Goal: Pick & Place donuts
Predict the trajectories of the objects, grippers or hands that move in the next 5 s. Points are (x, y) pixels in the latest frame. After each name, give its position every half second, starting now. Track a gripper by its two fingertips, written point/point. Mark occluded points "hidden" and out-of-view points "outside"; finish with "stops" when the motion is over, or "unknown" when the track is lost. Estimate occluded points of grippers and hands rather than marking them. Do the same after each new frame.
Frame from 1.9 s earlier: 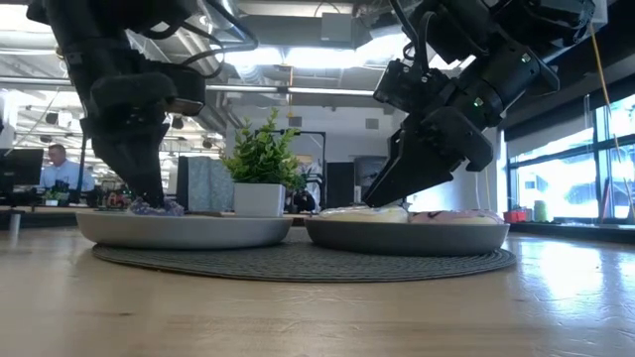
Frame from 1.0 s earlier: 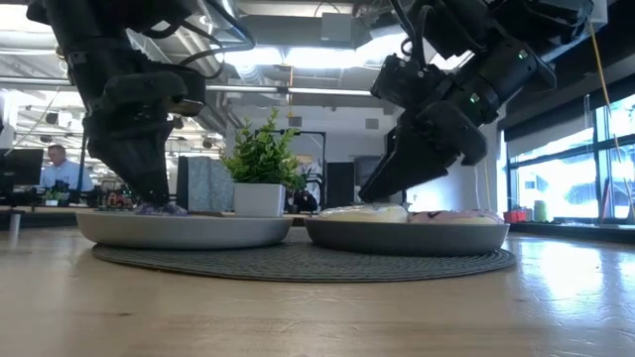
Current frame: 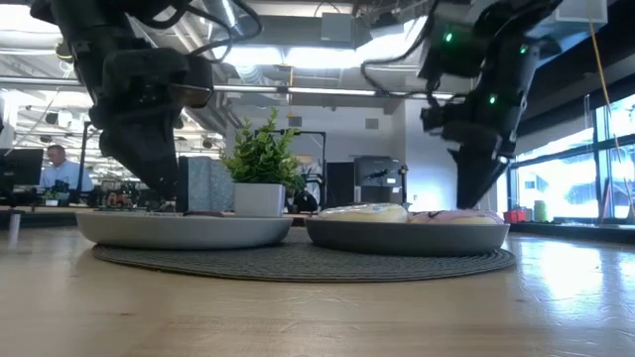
small brown sprinkled donut: hidden hidden hidden hidden hidden (300, 225) (302, 207) (272, 177) (248, 174) hidden hidden
robot's left gripper: (171, 196)/(175, 192) (172, 195)/(176, 191) (174, 180)/(176, 174) (174, 140)/(174, 129) (168, 138)/(166, 127) (168, 136)/(166, 125) (201, 115)/(201, 103) (213, 101)/(212, 88) (226, 99)/(225, 93) (212, 109)/(210, 107) (198, 141)/(196, 142)
robot's right gripper: (462, 208)/(468, 206) (470, 233)/(476, 230) (464, 212)/(464, 212) (375, 100)/(375, 100) (315, 198)/(315, 198) (300, 218)/(299, 218) (308, 198)/(305, 200) (282, 171)/(282, 170) (258, 152)/(266, 150) (254, 150)/(263, 149) (319, 116)/(317, 125)

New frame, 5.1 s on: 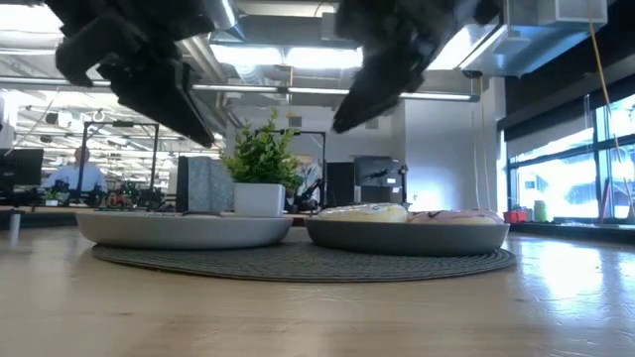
small brown sprinkled donut: hidden hidden hidden hidden (218, 203) (209, 211) (201, 224) stops
robot's left gripper: (209, 142)/(207, 142) (250, 174)/(244, 177) (251, 217)/(245, 221) (248, 222)/(246, 223) (207, 201)/(207, 201) (210, 204)/(209, 204) (210, 219)/(209, 219) (210, 219)/(206, 221) (210, 218)/(204, 222) (214, 210)/(203, 215) (238, 140)/(231, 137)
robot's right gripper: (338, 122)/(336, 129) (413, 87)/(410, 97) (419, 91)/(417, 100) (419, 91)/(417, 100) (419, 91)/(417, 101) (418, 89)/(416, 100) (418, 89)/(416, 100) (418, 89)/(416, 100) (418, 89)/(417, 99) (414, 77)/(412, 88) (520, 69)/(506, 92)

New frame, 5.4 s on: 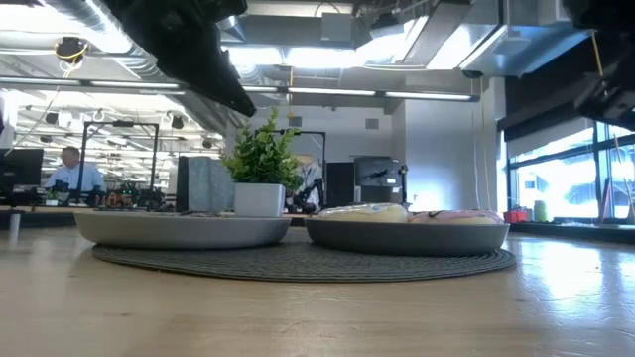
large chocolate-glazed donut: hidden hidden hidden hidden hidden hidden (399, 180) (405, 188) stops
robot's left gripper: (251, 113)/(248, 109) (265, 100)/(266, 97) (268, 95)/(270, 93) (268, 96)/(270, 93) (268, 96)/(269, 92) (263, 101)/(263, 96) (261, 102)/(259, 97) (260, 102)/(258, 96) (260, 102)/(259, 96) (256, 95)/(254, 89) (209, 63)/(204, 52)
robot's right gripper: outside outside outside outside outside (433, 116)/(432, 118) (404, 169)/(403, 172) (409, 173)/(409, 176) (411, 188)/(410, 192) (416, 157)/(412, 173) (457, 93)/(443, 107)

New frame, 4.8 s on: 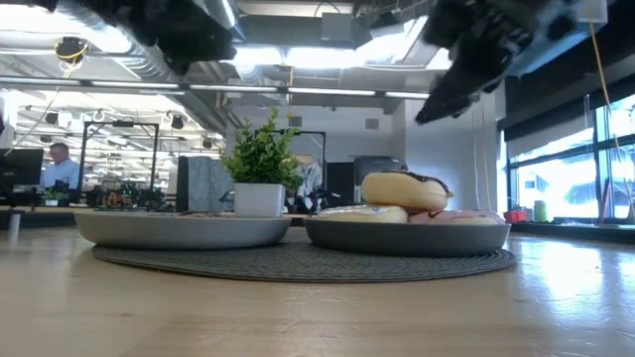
robot's left gripper: (235, 55)/(231, 43) (191, 74)/(187, 64) (184, 96)/(182, 88) (186, 102)/(185, 95) (184, 101)/(183, 94) (182, 103)/(180, 95) stops
robot's right gripper: (425, 111)/(417, 124) (490, 108)/(474, 122) (504, 79)/(485, 96) (516, 69)/(496, 87) (541, 49)/(516, 69) (527, 55)/(505, 72) (513, 85)/(497, 97) stops

